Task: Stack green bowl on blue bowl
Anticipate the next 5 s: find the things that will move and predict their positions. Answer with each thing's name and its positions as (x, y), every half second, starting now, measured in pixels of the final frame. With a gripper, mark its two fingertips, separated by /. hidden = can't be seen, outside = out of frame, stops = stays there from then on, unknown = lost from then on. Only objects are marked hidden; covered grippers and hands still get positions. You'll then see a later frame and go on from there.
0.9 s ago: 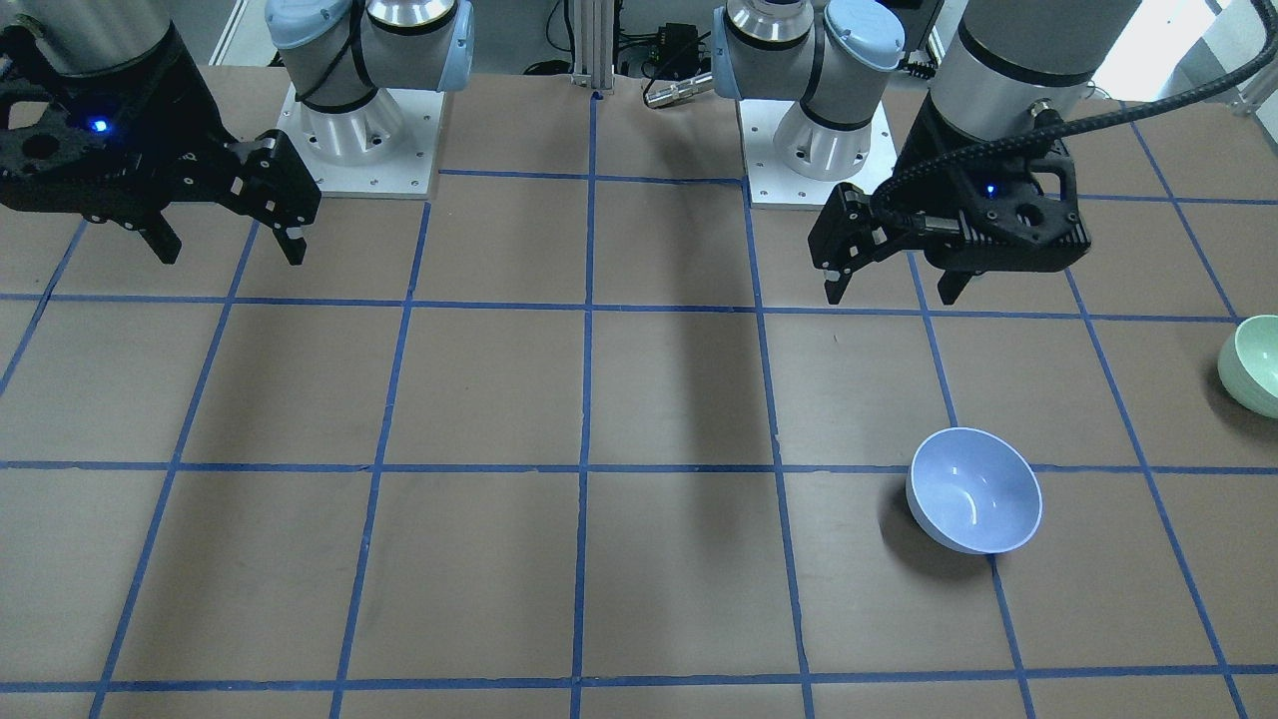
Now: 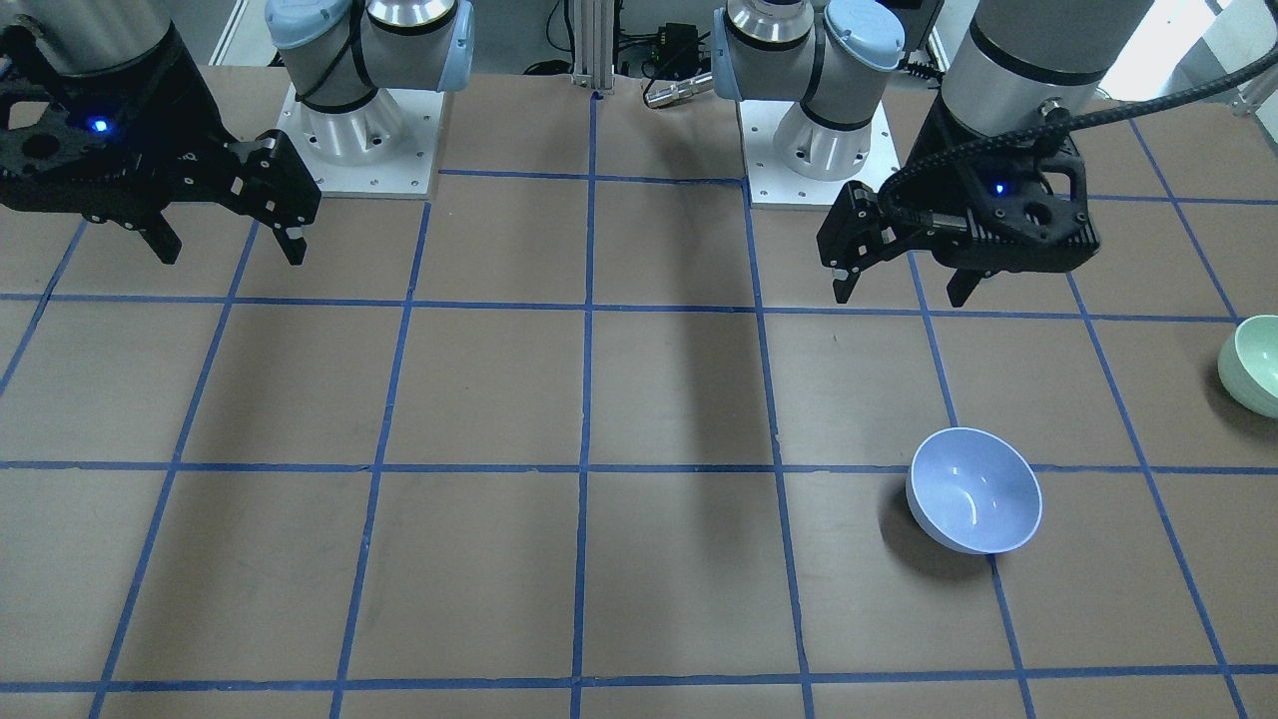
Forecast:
robot's left gripper: (947, 300)/(843, 296) (1061, 293)/(956, 269) (1245, 308)/(1155, 260) outside/(1250, 278) outside outside/(1272, 302) (1274, 362)/(1248, 309) (1248, 371)/(1227, 321) (1236, 366)/(1227, 342) (1242, 358)/(1238, 348) outside

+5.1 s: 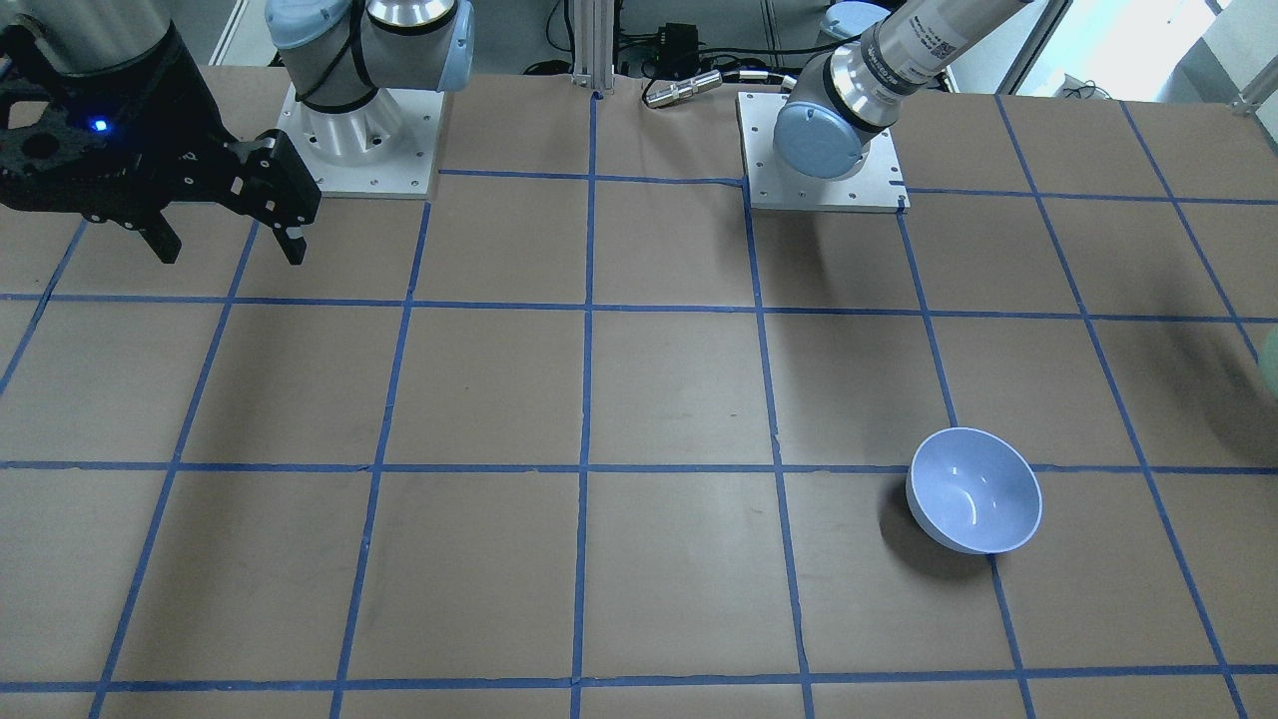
green bowl: (1276, 359) (1236, 401) (1195, 443) (1143, 470) (1076, 477) (1008, 484) (989, 485) stops
robot's left gripper: outside outside (1234, 381)/(1231, 377) (1077, 421)/(1075, 416) (998, 434)/(997, 430) (975, 434)/(974, 430) (1005, 461)/(986, 414) (1041, 418)/(995, 345) (995, 327)/(926, 255) (933, 291)/(842, 246) (908, 276)/(812, 263)

